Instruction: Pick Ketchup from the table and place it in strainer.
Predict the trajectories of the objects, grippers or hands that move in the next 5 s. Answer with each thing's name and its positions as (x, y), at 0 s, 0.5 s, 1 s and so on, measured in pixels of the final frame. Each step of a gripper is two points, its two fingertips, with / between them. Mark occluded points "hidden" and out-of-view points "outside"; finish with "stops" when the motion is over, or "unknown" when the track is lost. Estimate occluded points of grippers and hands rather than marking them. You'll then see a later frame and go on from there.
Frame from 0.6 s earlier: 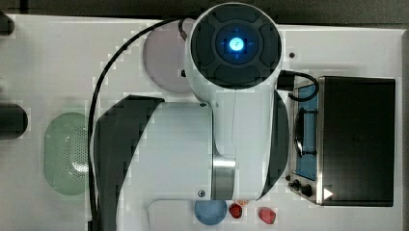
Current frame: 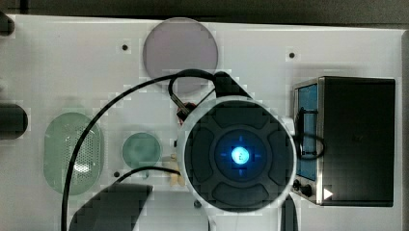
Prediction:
red ketchup bottle: (197, 125) hidden hidden hidden hidden hidden hidden hidden (107, 138) (68, 152) (74, 150)
gripper: (230, 153)/(196, 120) (217, 127)/(182, 119) (212, 127)/(182, 131) (208, 121)/(180, 126) (203, 126)/(177, 131) (201, 128)/(183, 131) (203, 130)/(183, 134) (184, 103)/(157, 110) (111, 126)/(85, 129) (70, 153)/(46, 153) (79, 151)/(55, 150)

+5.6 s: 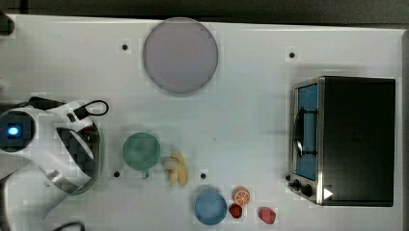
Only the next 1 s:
gripper: (89, 136)/(57, 129) (114, 118)/(77, 101) (201, 115)/(171, 80)

